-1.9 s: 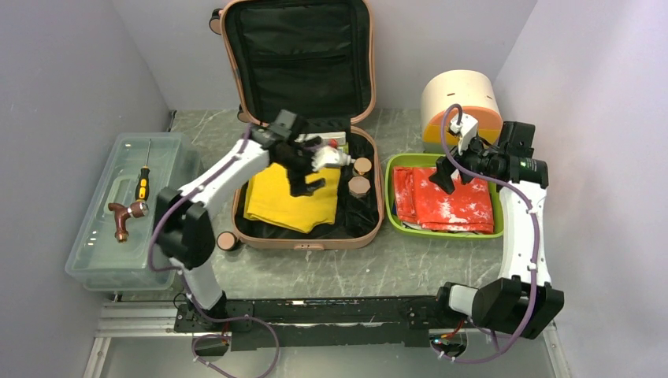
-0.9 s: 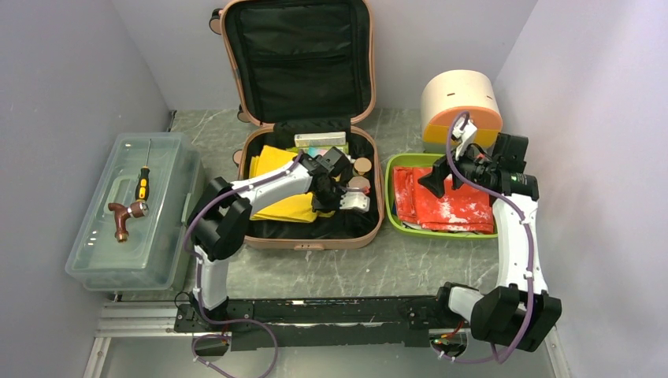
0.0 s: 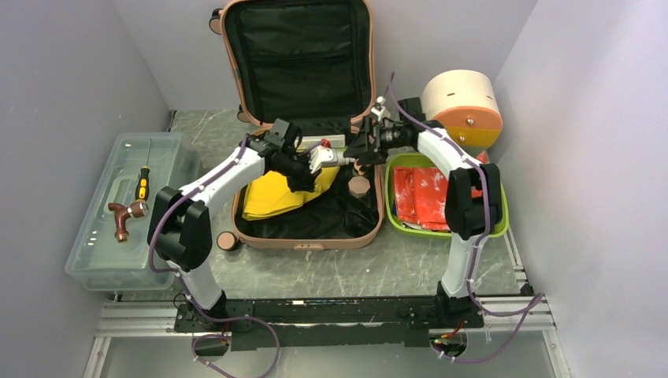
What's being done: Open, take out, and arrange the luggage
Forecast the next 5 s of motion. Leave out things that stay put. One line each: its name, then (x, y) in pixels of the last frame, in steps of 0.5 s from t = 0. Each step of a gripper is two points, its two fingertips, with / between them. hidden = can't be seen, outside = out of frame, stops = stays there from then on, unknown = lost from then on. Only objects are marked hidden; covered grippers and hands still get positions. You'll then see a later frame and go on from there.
yellow folded cloth: (288, 188) (287, 187) (286, 187) (286, 188) (285, 187) (284, 188) (321, 182) (367, 176) (409, 174) (433, 177) (439, 180)
left gripper: (306, 190)/(314, 187) (301, 186)/(310, 183) (297, 189)/(310, 185) (283, 191)/(302, 172) (241, 202)/(261, 177) (222, 213)/(239, 183) (219, 216)/(235, 184) stops
right gripper: (356, 165)/(344, 154) (333, 186)/(316, 171) (332, 177)/(320, 169) (320, 175)/(306, 178) (312, 184)/(304, 185) (308, 183)/(303, 182) (344, 178)/(339, 177) (388, 173)/(383, 171) (435, 174)/(429, 172) (459, 178)/(454, 176) (466, 181)/(461, 179)

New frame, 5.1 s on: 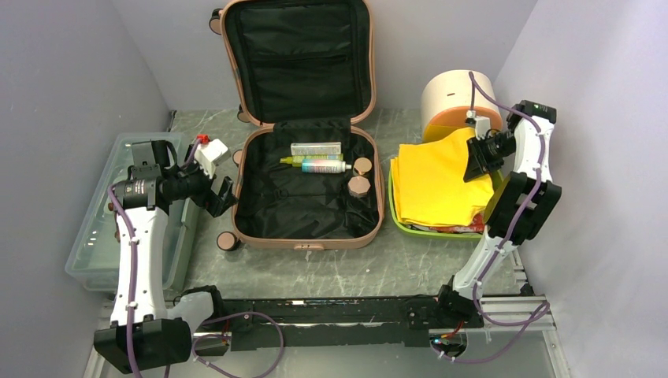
right gripper: (469, 182)/(463, 180) (474, 182)/(469, 180) (490, 182)/(477, 185) (495, 168)/(483, 167) (469, 183)/(457, 185) (454, 180)/(441, 176) (441, 169)/(427, 163) (424, 162)/(407, 156) (420, 161)/(402, 155) (438, 192)/(418, 185) (456, 232)/(434, 221)

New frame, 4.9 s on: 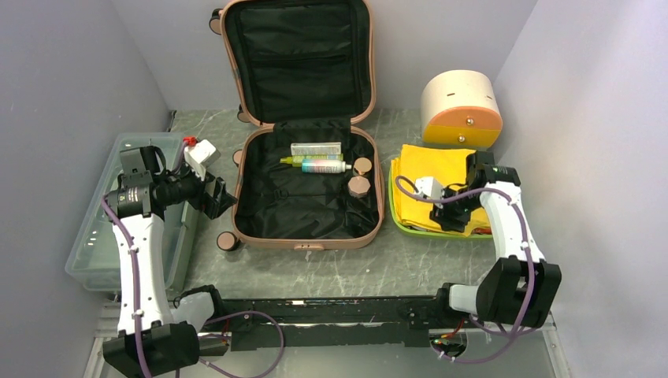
yellow folded cloth: (441, 189) (441, 189) (441, 189) (441, 189) (445, 193) (449, 199) (452, 204) stops
red patterned cloth: (446, 196) (446, 196) (446, 196) (446, 196) (449, 201) (454, 208) (458, 213) stops
green plastic basket: (450, 197) (450, 197) (450, 197) (450, 197) (452, 203) (455, 210) (457, 216) stops
right gripper: (455, 232)/(433, 220) (464, 237)/(441, 223) (501, 227)/(485, 207) (493, 229)/(481, 216) (497, 218)/(485, 208) (505, 204)/(492, 194) (507, 187)/(493, 178) (488, 174)/(476, 168) (481, 182)/(469, 179) stops

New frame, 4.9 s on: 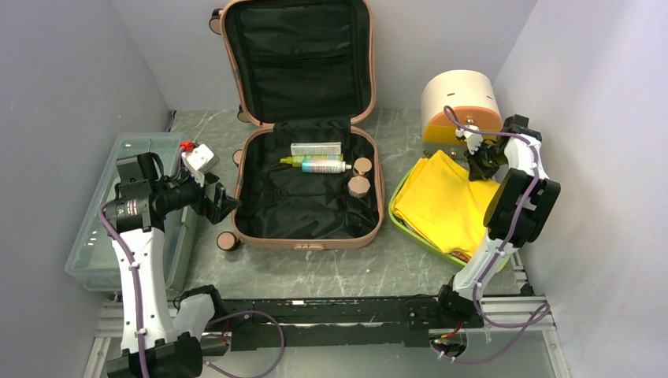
yellow folded cloth: (452, 204) (452, 210) (455, 215) (463, 219) (468, 219) (468, 219) (471, 219) (475, 219) (485, 219) (494, 218) (493, 218)
red patterned cloth: (458, 213) (459, 221) (462, 228) (468, 231) (472, 232) (472, 232) (475, 232) (477, 232) (487, 231) (495, 230) (495, 230)
green plastic basket: (457, 216) (457, 224) (460, 230) (466, 232) (470, 233) (470, 233) (471, 233) (472, 233) (482, 232) (491, 232) (491, 232)
right gripper: (475, 181)/(469, 180) (488, 196)/(482, 193) (501, 212)/(495, 208) (513, 221)/(507, 217) (497, 214)/(484, 206) (432, 214)/(411, 198) (427, 222)/(408, 210) (423, 231)/(406, 221) (428, 232)/(411, 222) (443, 209)/(426, 193) (471, 146)/(467, 112)

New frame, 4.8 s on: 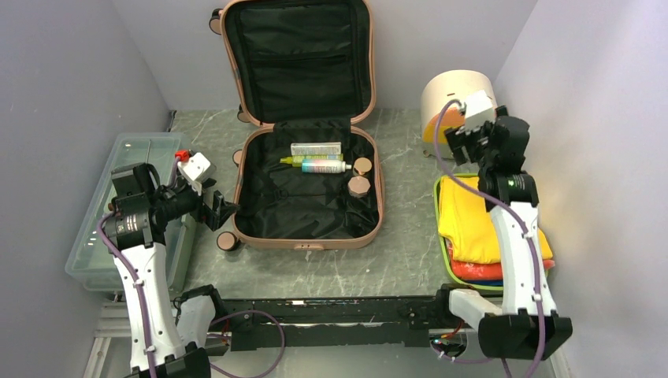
rounded drawer organizer: (461, 115) (461, 115) (460, 114) (455, 113) (445, 115) (429, 121) (425, 124) stops
pastel spray bottle: (326, 166) (326, 166) (326, 166) (326, 166) (326, 166) (326, 166) (326, 166) (325, 166) (325, 167) (320, 169) (312, 172)
small round tan compact: (362, 166) (362, 166) (362, 166) (362, 166) (362, 166) (362, 166) (362, 166) (362, 166) (361, 167) (357, 170) (348, 176)
octagonal pink jar: (359, 186) (359, 186) (359, 186) (359, 186) (359, 186) (359, 186) (359, 186) (358, 187) (357, 188) (351, 191) (340, 196)
left gripper: (215, 230)/(218, 192) (215, 230)/(217, 192) (214, 227)/(217, 189) (213, 221)/(218, 183) (212, 217)/(218, 178) (211, 216)/(217, 177) (213, 212)/(220, 176) (221, 199)/(228, 176) (229, 187)/(237, 175) (227, 179)/(236, 173) (216, 174)/(226, 166)
right gripper: (460, 164)/(447, 134) (485, 117)/(496, 82) (485, 102)/(499, 73) (485, 100)/(483, 79) (479, 100)/(465, 86) (462, 107)/(448, 92) (458, 111)/(444, 97) (456, 116)/(443, 102) (454, 121)/(441, 107) stops

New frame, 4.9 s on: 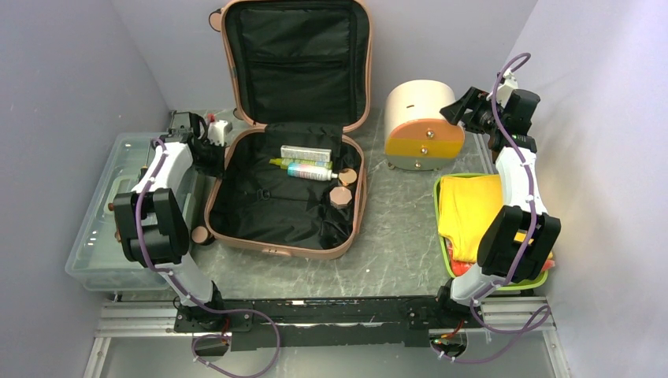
rounded drawer organizer: (424, 125) (424, 125) (424, 125) (424, 125) (424, 125) (424, 125) (424, 125) (424, 125) (422, 119) (416, 115) (413, 116)
pink suitcase with black lining: (292, 129) (292, 129) (292, 129) (292, 129) (292, 129) (290, 127) (286, 125) (281, 122) stops
small round tan compact: (348, 176) (348, 176) (348, 176) (348, 176) (348, 175) (347, 171) (345, 165) (341, 161) stops
octagonal pink jar: (340, 196) (340, 196) (340, 196) (340, 196) (340, 195) (340, 192) (340, 186) stops
left gripper: (215, 175)/(224, 171) (236, 163)/(247, 133) (329, 161)/(346, 139) (364, 176)/(383, 157) (360, 172)/(373, 162) (357, 166)/(368, 158) (354, 160)/(365, 151) (349, 156)/(361, 148) (344, 153)/(360, 134) (291, 159)/(314, 133) (243, 212)/(265, 184)
right gripper: (453, 123)/(440, 110) (453, 124)/(440, 110) (455, 130)/(441, 116) (461, 134)/(449, 120) (460, 136)/(447, 121) (461, 136)/(446, 121) (461, 137)/(447, 122) (461, 138)/(447, 123) (460, 126)/(448, 114) (454, 122)/(442, 111) (441, 129)/(428, 111)

